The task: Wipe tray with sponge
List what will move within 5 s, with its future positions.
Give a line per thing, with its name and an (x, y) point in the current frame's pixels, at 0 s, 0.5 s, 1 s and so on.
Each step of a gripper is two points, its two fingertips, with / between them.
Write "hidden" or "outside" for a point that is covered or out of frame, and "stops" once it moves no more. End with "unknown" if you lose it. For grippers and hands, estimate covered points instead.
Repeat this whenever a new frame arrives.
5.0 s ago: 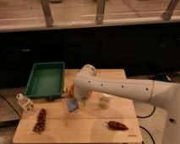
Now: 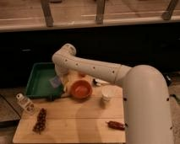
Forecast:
blue sponge: (55, 82) (54, 82) (53, 82) (52, 82) (51, 82) (50, 82) (49, 82) (48, 82) stops
robot's right gripper: (60, 80)/(60, 79) (59, 80)/(58, 79) (57, 80)/(57, 79) (56, 80)/(55, 79) (54, 80)/(53, 79) (53, 80)/(52, 79) (52, 80)/(51, 79) (51, 80)/(50, 79) (50, 80)/(49, 80) stops

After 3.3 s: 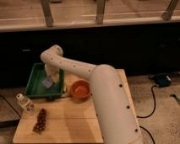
blue sponge: (48, 82) (48, 82) (47, 82) (47, 82) (46, 83) (46, 86) (47, 89) (50, 88) (46, 87) (45, 89) (50, 87)
robot's right gripper: (51, 80)/(50, 79) (50, 80)/(50, 79) (50, 80)/(49, 79) (49, 80)/(48, 79) (49, 80)/(48, 80) (48, 84)/(47, 84) (49, 87)/(49, 87) (53, 86)/(53, 85) (49, 84)/(48, 83) (46, 88)/(45, 87) (54, 85)/(54, 84)

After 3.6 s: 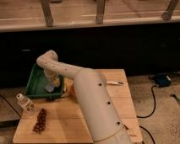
blue sponge: (50, 88) (45, 87) (46, 89) (51, 87) (45, 86) (43, 88) (50, 87) (48, 87) (45, 87) (45, 88) (45, 89)
robot's right gripper: (53, 85)/(52, 85) (47, 84)/(46, 84) (48, 88)/(47, 87) (54, 84)/(54, 84) (46, 83)/(46, 82) (45, 86)/(44, 86) (54, 86)/(53, 85) (50, 83)/(49, 82) (47, 86)/(46, 85) stops

